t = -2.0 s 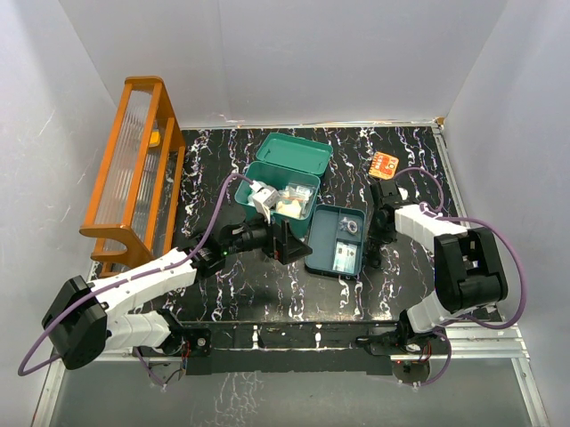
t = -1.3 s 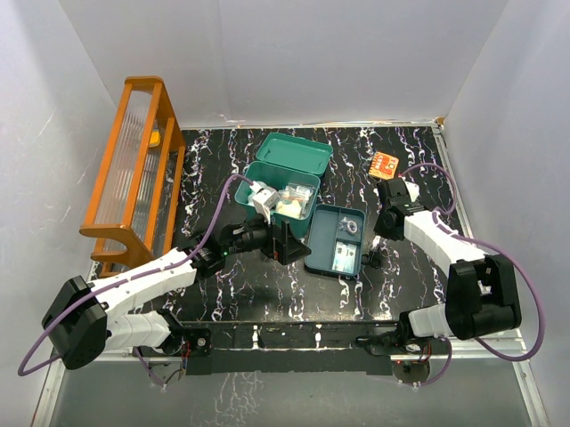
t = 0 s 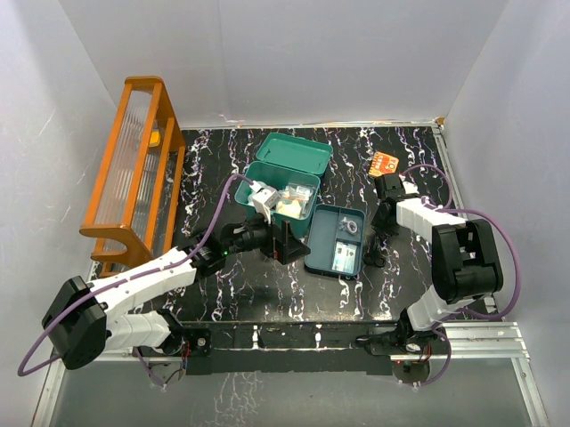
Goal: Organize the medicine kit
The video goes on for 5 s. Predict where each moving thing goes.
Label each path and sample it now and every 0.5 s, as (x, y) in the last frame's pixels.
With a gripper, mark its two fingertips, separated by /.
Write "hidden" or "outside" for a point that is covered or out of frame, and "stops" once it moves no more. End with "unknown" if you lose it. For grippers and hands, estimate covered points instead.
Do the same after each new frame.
robot's left gripper: (291, 237)/(310, 250) (305, 243)/(325, 256) (316, 251)/(337, 263) (319, 251)/(340, 264) (323, 250)/(345, 263) (326, 250)/(350, 261) (326, 249)/(350, 261) (324, 249)/(349, 260) (324, 248)/(348, 260) (323, 247)/(347, 258) (310, 241)/(336, 252)
robot's right gripper: (380, 231)/(383, 233) (380, 228)/(382, 229) (378, 229)/(386, 233) (377, 230)/(385, 233) (379, 228)/(381, 229) (378, 230)/(380, 231) (369, 247)/(381, 251) (372, 250)/(380, 253) (368, 250)/(379, 253) (372, 249)/(379, 252) (372, 236)/(379, 239)

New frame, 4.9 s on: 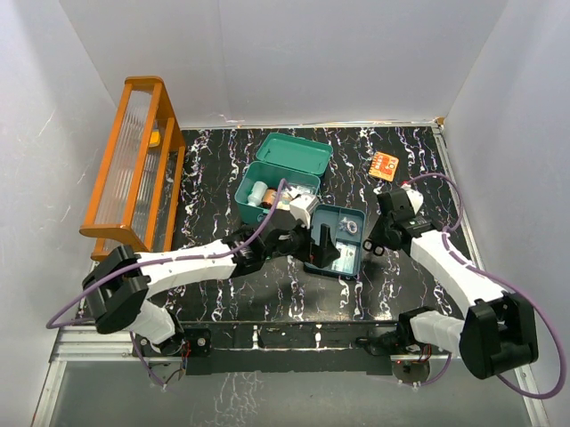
black-handled scissors: (377, 240) (341, 236) (318, 245) (318, 243) (319, 242) (319, 243) (319, 243) (317, 243) (317, 243) (318, 243) (322, 240)
robot's left gripper: (314, 242)/(339, 254) (272, 223)/(302, 232) (239, 208)/(273, 216) (233, 209)/(268, 217) (232, 211)/(267, 218) (242, 203)/(276, 211) (246, 204)/(275, 207) (230, 204)/(262, 203) stops
robot's right gripper: (375, 237)/(382, 241) (336, 234)/(343, 236) (314, 244)/(321, 246) (312, 240)/(319, 242) (317, 240)/(327, 243) (324, 228)/(335, 233) (339, 234)/(351, 239) (334, 240)/(341, 242) (331, 238)/(337, 239) (330, 242)/(334, 243) (336, 240)/(338, 240)

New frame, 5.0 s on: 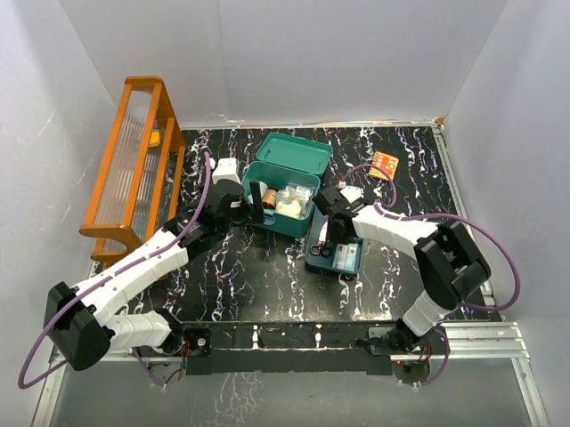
black-handled scissors: (322, 240) (334, 237) (344, 229) (343, 212) (338, 209) (319, 204) (293, 214) (281, 227) stops
blue divided tray: (336, 238) (349, 233) (359, 225) (359, 206) (352, 194) (329, 190) (297, 200) (281, 214) stops
green medicine box with hinged lid: (284, 185) (284, 185) (286, 186) (289, 190) (293, 206) stops
robot's left gripper: (228, 207)/(261, 205) (256, 200)/(284, 202) (303, 212)/(314, 216) (303, 223)/(311, 227) (294, 246)/(302, 252) (275, 232)/(286, 240) (214, 210)/(235, 213) (210, 211)/(232, 213) (211, 213)/(233, 214) stops
robot's right gripper: (336, 240)/(338, 240) (349, 235)/(351, 236) (360, 229)/(362, 230) (358, 210)/(361, 210) (351, 199)/(354, 199) (325, 186)/(328, 186) (293, 203)/(295, 202) (283, 211)/(284, 210) stops

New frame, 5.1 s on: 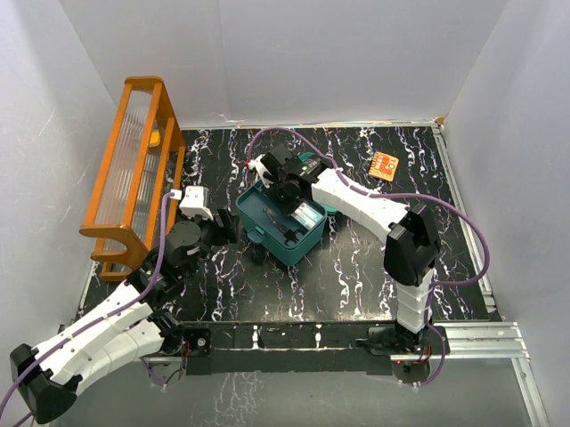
robot's left gripper: (215, 212)/(238, 214) (215, 212)/(239, 213) (216, 213)/(239, 215) (216, 214)/(240, 215) (217, 214)/(240, 215) (217, 214)/(240, 215) (218, 215)/(241, 216) (219, 215)/(242, 216) (220, 216)/(244, 217) (220, 218)/(251, 219) (220, 220)/(252, 218)
robot's right gripper: (283, 213)/(284, 212) (284, 216)/(285, 214) (280, 216)/(288, 210) (282, 203)/(293, 196) (313, 208)/(315, 207) (309, 206)/(312, 205) (306, 208)/(310, 207) (303, 206)/(307, 205) (325, 173)/(341, 175) (350, 178)/(365, 195) (344, 176)/(355, 195)

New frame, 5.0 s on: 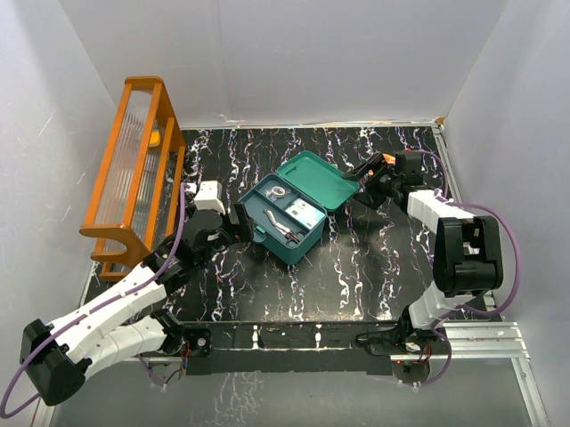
green medicine box with hinged lid: (294, 208) (294, 206) (294, 202) (293, 197) (291, 198) (283, 208) (281, 216) stops
robot's left gripper: (220, 220)/(252, 219) (221, 219)/(253, 218) (221, 219)/(253, 218) (222, 220)/(253, 218) (222, 212)/(254, 210) (221, 195)/(254, 193) (218, 202)/(250, 197) (228, 234)/(253, 224) (249, 239)/(266, 226) (256, 236)/(271, 225) (260, 234)/(273, 223)
robot's right gripper: (344, 176)/(355, 195) (337, 174)/(345, 193) (341, 165)/(349, 178) (340, 165)/(353, 170) (328, 170)/(343, 169) (304, 197)/(323, 186) (306, 201)/(327, 190) (290, 197)/(318, 190) (285, 212)/(311, 200) stops

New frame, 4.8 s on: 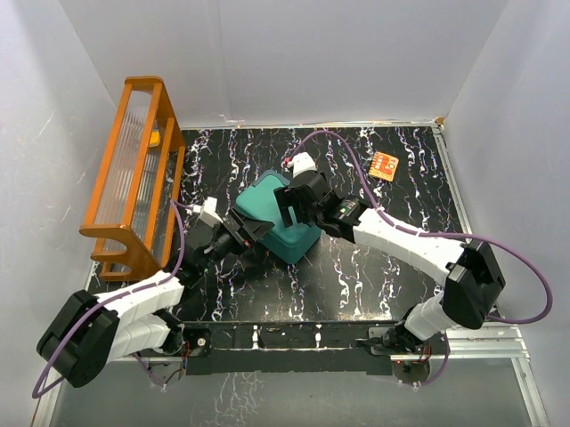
robot's right gripper: (286, 212)/(312, 201) (289, 210)/(316, 200) (291, 208)/(318, 200) (291, 208)/(318, 200) (291, 208)/(318, 200) (291, 208)/(318, 200) (291, 200)/(319, 192) (301, 185)/(330, 180) (286, 190)/(309, 183) (286, 194)/(307, 187) (293, 183)/(319, 181)

